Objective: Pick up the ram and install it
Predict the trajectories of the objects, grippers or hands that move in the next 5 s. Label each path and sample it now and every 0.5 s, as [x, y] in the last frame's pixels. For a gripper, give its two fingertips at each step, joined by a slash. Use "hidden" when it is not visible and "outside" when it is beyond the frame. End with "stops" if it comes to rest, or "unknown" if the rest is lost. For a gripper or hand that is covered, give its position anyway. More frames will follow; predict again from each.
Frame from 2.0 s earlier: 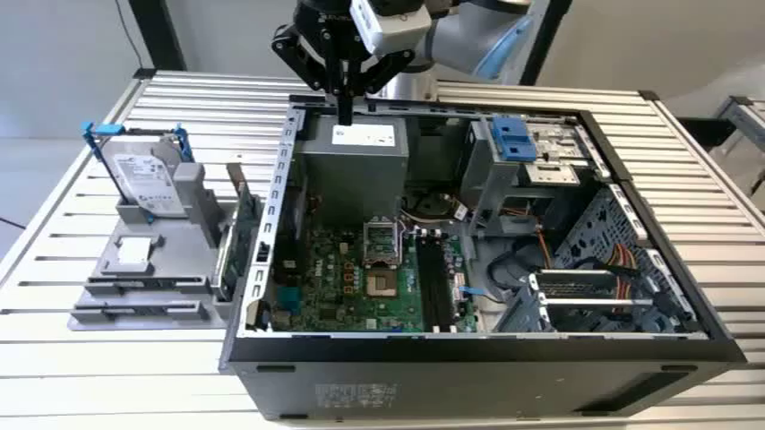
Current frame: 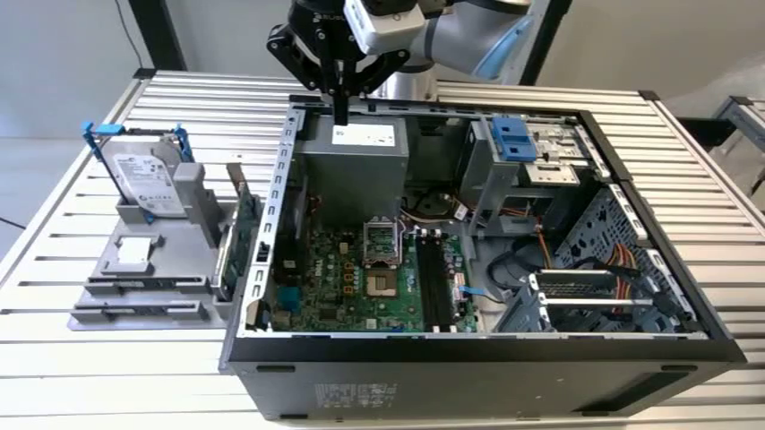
gripper: [337, 124]/[344, 124] [336, 124]/[343, 124] [334, 124]/[341, 124] [333, 124]/[340, 124] [332, 124]/[339, 124] [332, 124]/[339, 124] [330, 124]/[337, 124] [327, 124]/[334, 124] [322, 124]/[329, 124] [317, 124]/[324, 124] [313, 124]/[320, 124]

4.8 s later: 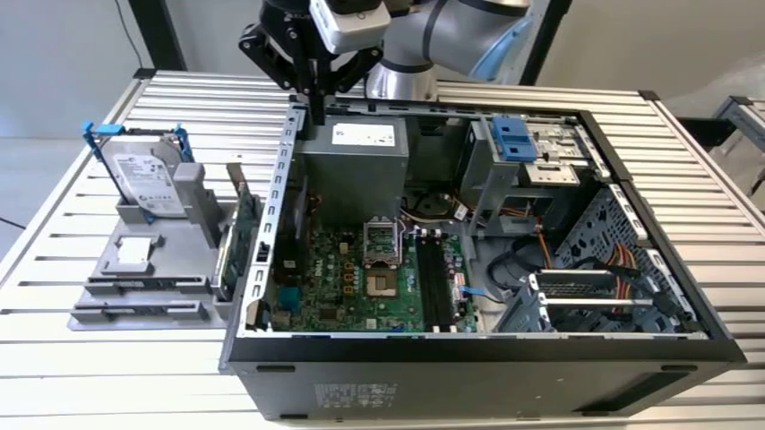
gripper: [314, 124]/[322, 124] [310, 124]/[317, 124] [304, 124]/[312, 124] [299, 124]/[306, 124] [293, 123]/[300, 123] [289, 123]/[296, 123] [283, 123]/[290, 123] [276, 123]/[283, 123] [267, 123]/[274, 123] [259, 123]/[267, 123] [252, 123]/[259, 123]

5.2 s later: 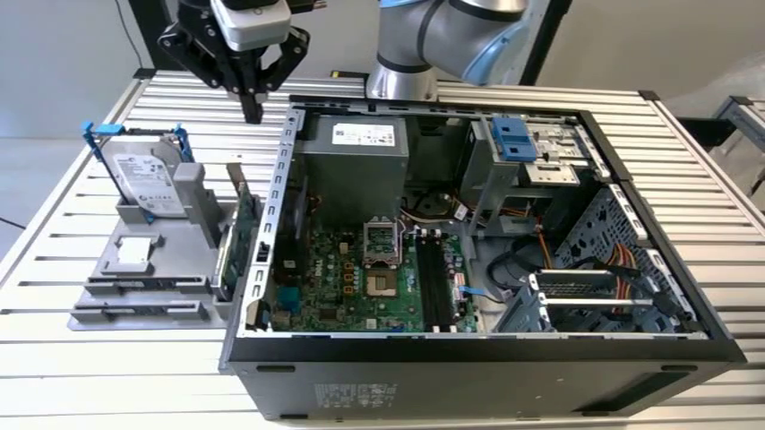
gripper: [250, 123]/[257, 123] [243, 123]/[250, 123] [237, 123]/[244, 123] [231, 123]/[238, 123] [226, 123]/[233, 123] [220, 123]/[227, 123] [214, 123]/[221, 123] [207, 123]/[214, 123] [202, 123]/[209, 123] [197, 123]/[204, 123] [192, 123]/[200, 123]

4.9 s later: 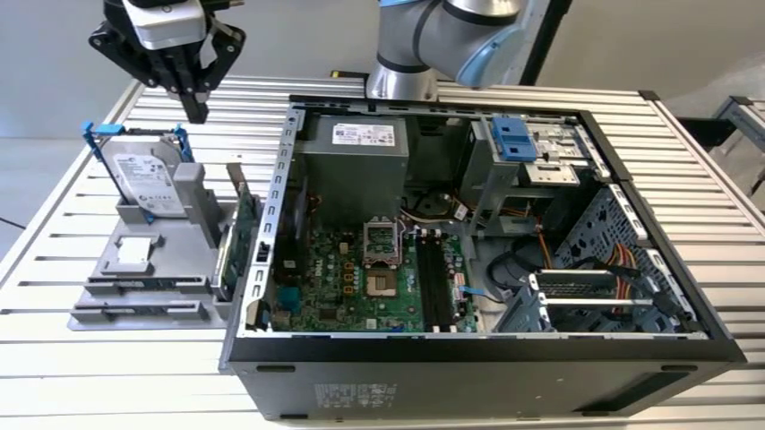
gripper: [194, 123]/[201, 123] [188, 123]/[195, 123] [182, 123]/[189, 123] [177, 123]/[184, 123] [171, 123]/[179, 123] [165, 123]/[172, 123] [159, 123]/[166, 123] [150, 122]/[158, 122] [142, 122]/[149, 122] [135, 122]/[142, 122] [127, 122]/[134, 122]

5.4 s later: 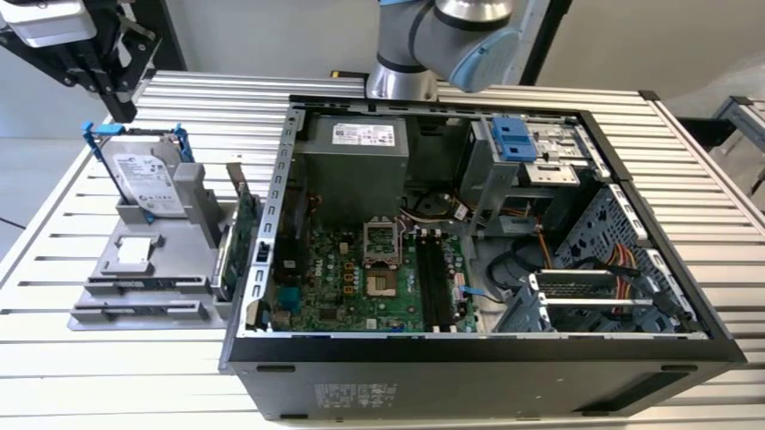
gripper: [121, 122]/[128, 122] [116, 122]/[123, 122] [114, 122]/[121, 122] [114, 123]/[121, 123] [111, 127]/[118, 127] [107, 131]/[115, 131] [104, 136]/[111, 136] [101, 140]/[109, 140] [98, 146]/[105, 146] [94, 152]/[102, 152] [90, 158]/[98, 158]

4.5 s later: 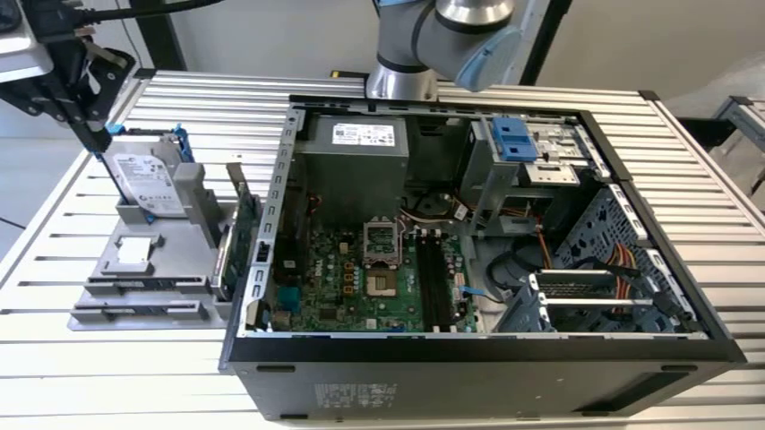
gripper: [94, 152]/[102, 152] [90, 158]/[98, 158] [86, 164]/[93, 164] [82, 170]/[89, 170] [76, 178]/[84, 178] [71, 186]/[79, 186] [68, 191]/[76, 191] stops

